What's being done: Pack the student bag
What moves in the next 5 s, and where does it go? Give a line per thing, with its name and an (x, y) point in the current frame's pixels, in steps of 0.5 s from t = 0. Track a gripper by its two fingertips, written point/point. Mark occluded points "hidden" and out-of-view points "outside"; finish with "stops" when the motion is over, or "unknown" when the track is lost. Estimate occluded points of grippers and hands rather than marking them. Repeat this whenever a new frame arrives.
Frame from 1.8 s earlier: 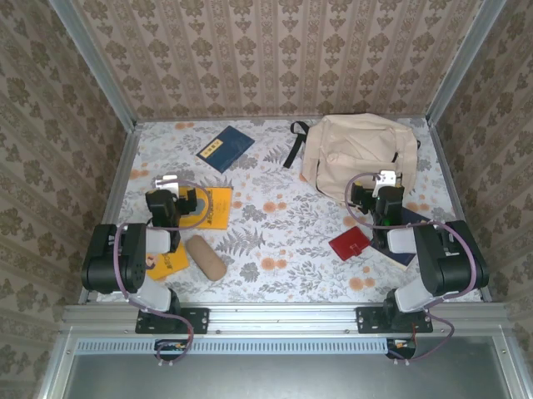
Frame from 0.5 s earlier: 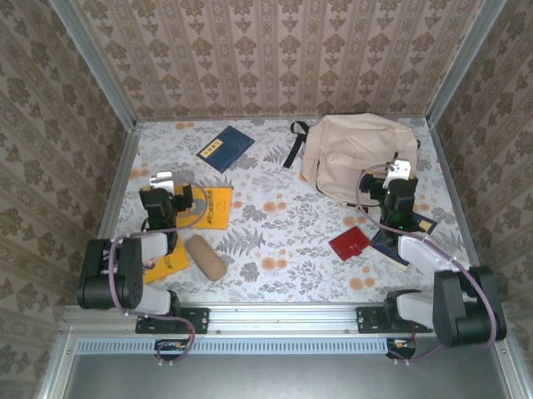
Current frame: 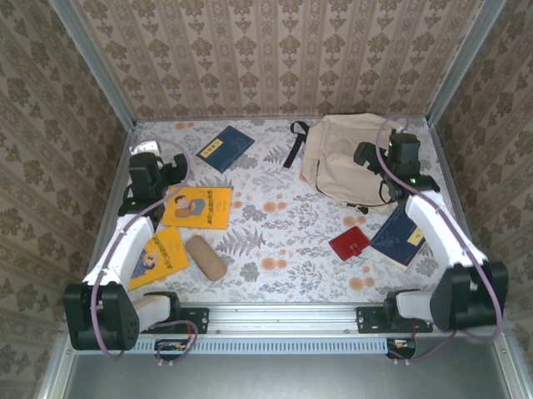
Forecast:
beige backpack: (360, 160) (356, 162) (341, 170) (302, 190) (302, 190) (299, 188) (295, 186) stops
red wallet: (349, 244) (349, 244) (347, 248) (341, 262) stops
robot's left gripper: (149, 165)/(179, 157) (181, 179)/(209, 172) (184, 179)/(211, 172) (203, 180)/(228, 176) (279, 199)/(287, 200) (270, 205)/(277, 205) (285, 204)/(298, 204) (304, 213)/(316, 211) (311, 210)/(317, 208) (314, 209)/(314, 209) (313, 204)/(314, 204)
robot's right gripper: (363, 150)/(391, 162) (312, 160)/(335, 169) (273, 180)/(296, 189) (279, 172)/(302, 182) (337, 211)/(350, 219) (319, 223)/(326, 227) (333, 202)/(344, 211) (335, 203)/(345, 212) (334, 205)/(343, 214) stops

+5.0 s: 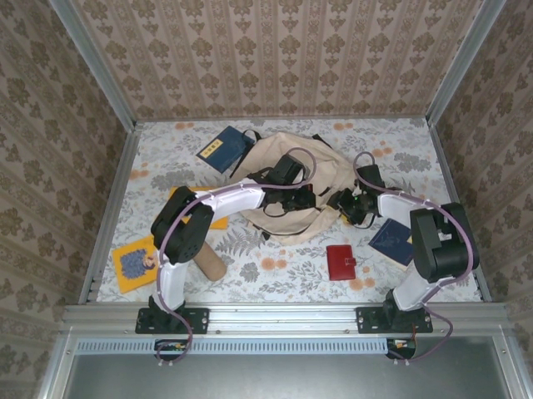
beige backpack: (294, 186) (292, 185) (293, 185) (294, 185) (296, 185) (299, 184) (303, 182) stops
robot's left gripper: (313, 204)/(313, 204) (302, 210)/(302, 210) (279, 220)/(279, 220) (265, 222)/(265, 222) (270, 219)/(270, 219) (270, 219)/(270, 219) (255, 209)/(255, 209) (262, 207)/(263, 207) (278, 210)/(278, 210) stops
robot's right gripper: (330, 206)/(339, 215) (332, 206)/(333, 208) (332, 207)/(334, 209) (329, 201)/(341, 214) (310, 224)/(319, 235) (308, 224)/(309, 225) (334, 215)/(335, 216) (332, 204)/(345, 217) (300, 214)/(309, 228) (303, 208)/(308, 220) (309, 205)/(313, 219)

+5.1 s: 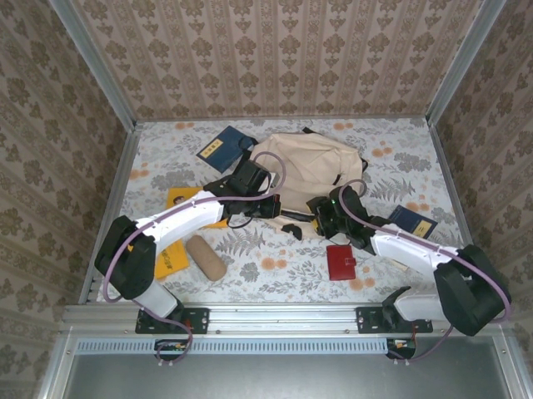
beige backpack: (306, 184) (306, 184) (309, 185) (312, 185) stops
yellow book with cartoon man: (197, 207) (197, 207) (197, 207) (197, 207) (197, 207) (197, 207) (197, 207) (197, 207) (197, 207) (201, 206) (216, 208)
robot's left gripper: (278, 210)/(278, 210) (263, 207)/(263, 207) (249, 203)/(249, 203) (260, 195)/(260, 195) (276, 201)/(276, 201) (262, 194)/(262, 194) (269, 193)/(269, 193) (257, 181)/(265, 181) (188, 176)/(209, 167) (186, 198)/(205, 188) (220, 193)/(238, 187)
robot's right gripper: (308, 206)/(312, 219) (309, 213)/(310, 217) (326, 209)/(327, 211) (328, 213)/(335, 222) (302, 214)/(307, 223) (306, 223)/(307, 224) (314, 224)/(314, 226) (310, 209)/(311, 210) (302, 202)/(307, 207) (306, 191)/(326, 205) (311, 189)/(333, 201)

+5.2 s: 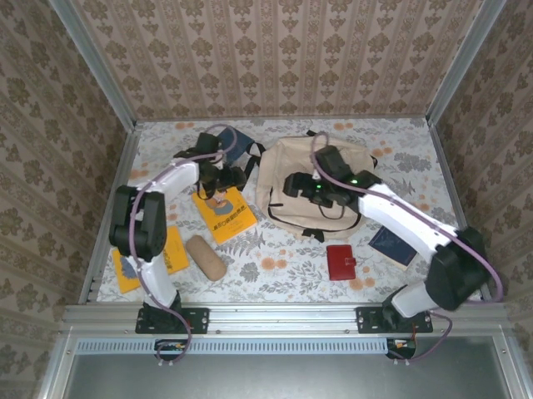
yellow book with cartoon man: (224, 209) (224, 209) (225, 209) (226, 209) (228, 206) (231, 199) (222, 185) (242, 154) (238, 136) (237, 138) (296, 162)
robot's left gripper: (222, 190)/(241, 184) (189, 212)/(206, 198) (195, 215)/(209, 203) (203, 218)/(216, 207) (210, 206)/(219, 197) (220, 202)/(226, 195) (215, 189)/(217, 187) (233, 159)/(235, 157) (230, 140)/(231, 138) (230, 144)/(231, 142) (234, 171)/(248, 154)
robot's right gripper: (288, 189)/(311, 196) (245, 199)/(259, 199) (241, 205)/(251, 205) (241, 205)/(250, 205) (245, 203)/(253, 203) (243, 202)/(251, 203) (246, 196)/(264, 201) (255, 167)/(267, 187) (256, 152)/(258, 169) (256, 150)/(256, 154) (300, 163)/(302, 166)

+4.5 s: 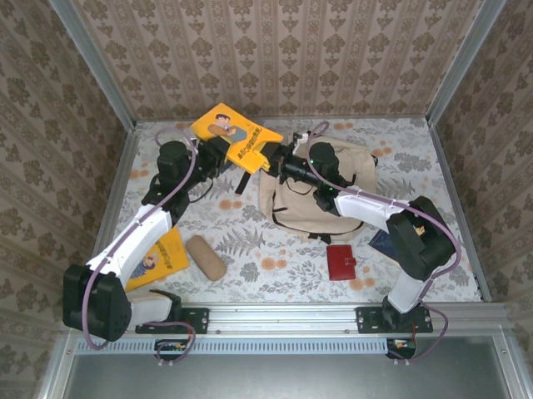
beige backpack: (318, 189) (318, 189) (318, 189) (311, 187) (303, 185) (297, 184) (297, 183) (297, 183) (299, 184) (303, 185) (304, 184)
yellow book with cartoon man: (237, 138) (296, 162) (355, 186) (370, 191) (375, 192) (379, 193) (382, 196) (386, 199) (381, 200) (373, 200) (347, 190)
robot's left gripper: (230, 144)/(230, 141) (234, 170)/(247, 154) (280, 182)/(298, 184) (292, 185)/(304, 187) (274, 185)/(289, 186) (296, 195)/(312, 208) (300, 215)/(313, 232) (304, 214)/(311, 222) (306, 211)/(308, 213) (313, 169)/(314, 170) (321, 158)/(321, 158)
robot's right gripper: (255, 150)/(255, 154) (298, 163)/(301, 166) (364, 187)/(368, 190) (379, 207)/(382, 211) (370, 201)/(373, 204) (387, 198)/(390, 202) (391, 204)/(394, 207) (391, 203)/(395, 207) (392, 204)/(396, 207) (383, 208)/(386, 212) (348, 206)/(350, 210)

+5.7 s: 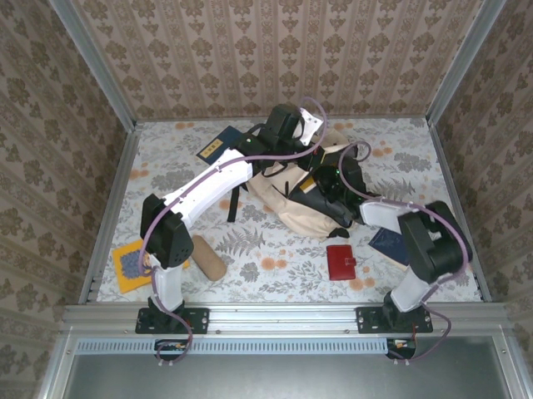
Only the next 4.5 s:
yellow book with cartoon man: (311, 176) (300, 170) hidden hidden hidden hidden hidden hidden hidden hidden
yellow book with blue illustration: (151, 259) (151, 259) (151, 259) (151, 259) (151, 259) (160, 249) (185, 224) (207, 204) (210, 207) (209, 207)
robot's left gripper: (322, 155)/(323, 155) (317, 151)/(317, 151) (308, 154)/(312, 156) (240, 168)/(261, 167) (157, 231)/(181, 212) (145, 251)/(162, 227) (170, 212)/(191, 195) (211, 198)/(234, 188) (189, 203)/(206, 189) (188, 222)/(200, 209)
robot's right gripper: (314, 173)/(316, 177) (301, 159)/(307, 172) (336, 179)/(345, 198) (362, 189)/(384, 207) (326, 190)/(353, 202) (316, 191)/(343, 201) (316, 190)/(343, 201) (319, 189)/(347, 200) (261, 193)/(285, 193) (223, 195)/(240, 192)

